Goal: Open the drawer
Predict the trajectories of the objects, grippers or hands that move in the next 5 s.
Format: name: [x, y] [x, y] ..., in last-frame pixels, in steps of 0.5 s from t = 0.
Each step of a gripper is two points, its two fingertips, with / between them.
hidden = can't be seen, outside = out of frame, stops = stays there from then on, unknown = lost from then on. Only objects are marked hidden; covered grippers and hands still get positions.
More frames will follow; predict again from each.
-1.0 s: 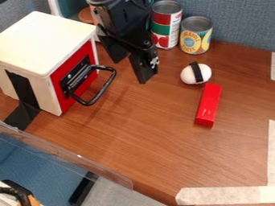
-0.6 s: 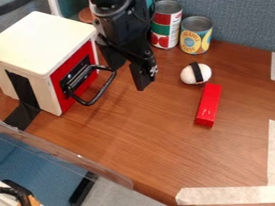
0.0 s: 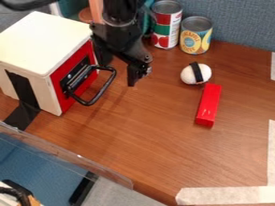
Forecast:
wooden drawer with red front: [55, 70] [55, 70] [55, 70] [55, 70] [58, 70] [66, 72] [80, 77] [89, 79] [95, 80] [100, 84] [104, 87]
blue block: hidden hidden hidden hidden hidden hidden [77, 65] [85, 66] [90, 68] [96, 71] [100, 74]
black robot gripper: [104, 66]/[131, 85] [87, 71]/[114, 88] [76, 84]/[102, 100] [77, 95]/[103, 111] [100, 94]/[115, 103] [117, 90]/[125, 95] [134, 91]/[142, 96] [145, 92]/[154, 95] [152, 93]/[161, 96] [157, 97]/[167, 100] [157, 97]/[173, 100]

